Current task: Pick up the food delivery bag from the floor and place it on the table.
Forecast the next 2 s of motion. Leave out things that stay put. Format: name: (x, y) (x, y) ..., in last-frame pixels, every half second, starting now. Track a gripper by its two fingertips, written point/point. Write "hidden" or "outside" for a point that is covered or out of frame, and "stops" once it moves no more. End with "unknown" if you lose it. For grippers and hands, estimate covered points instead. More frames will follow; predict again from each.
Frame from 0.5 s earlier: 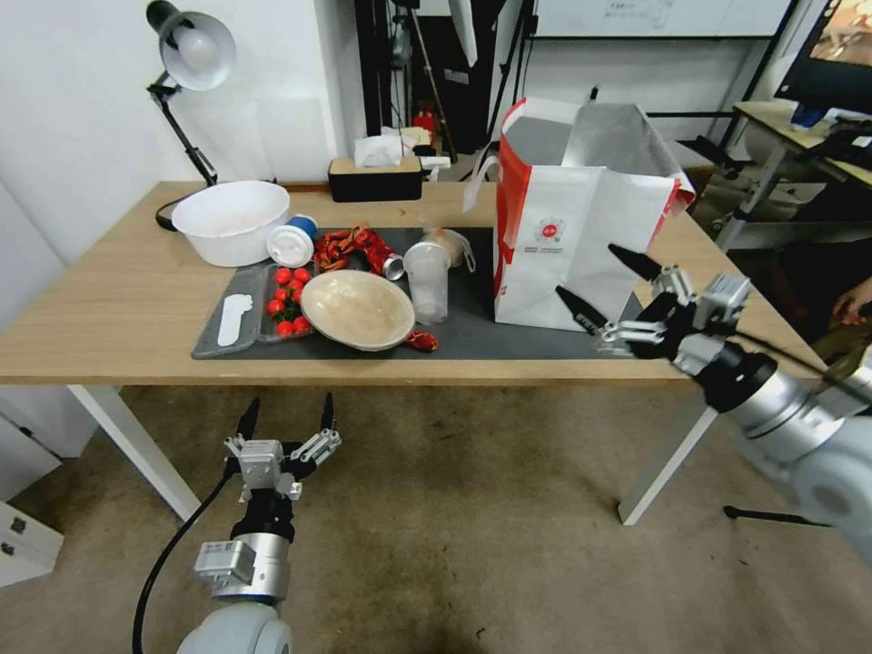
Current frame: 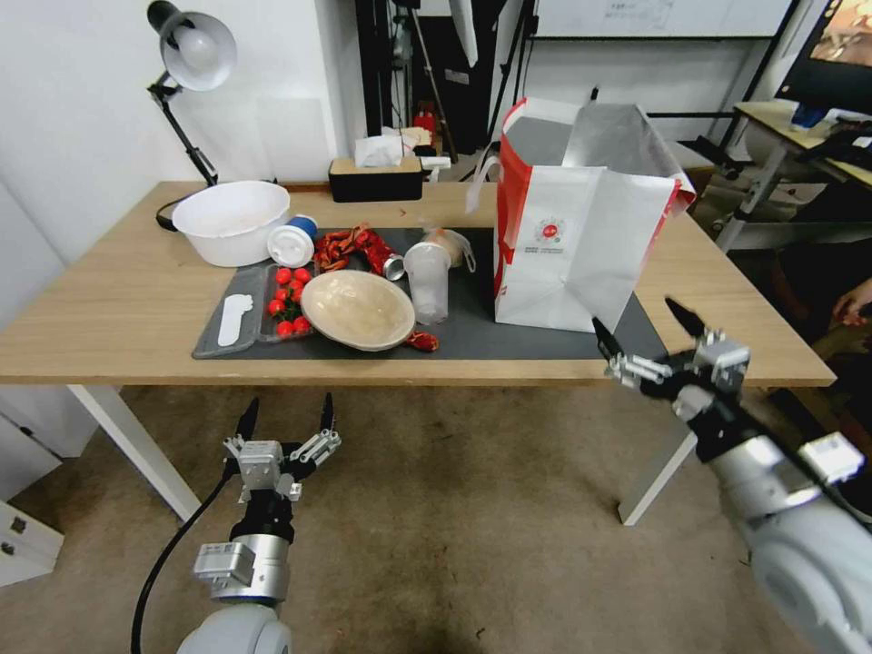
robot's right gripper: (667, 303)/(597, 321) (685, 378)/(613, 384) (680, 396)/(609, 400) stops

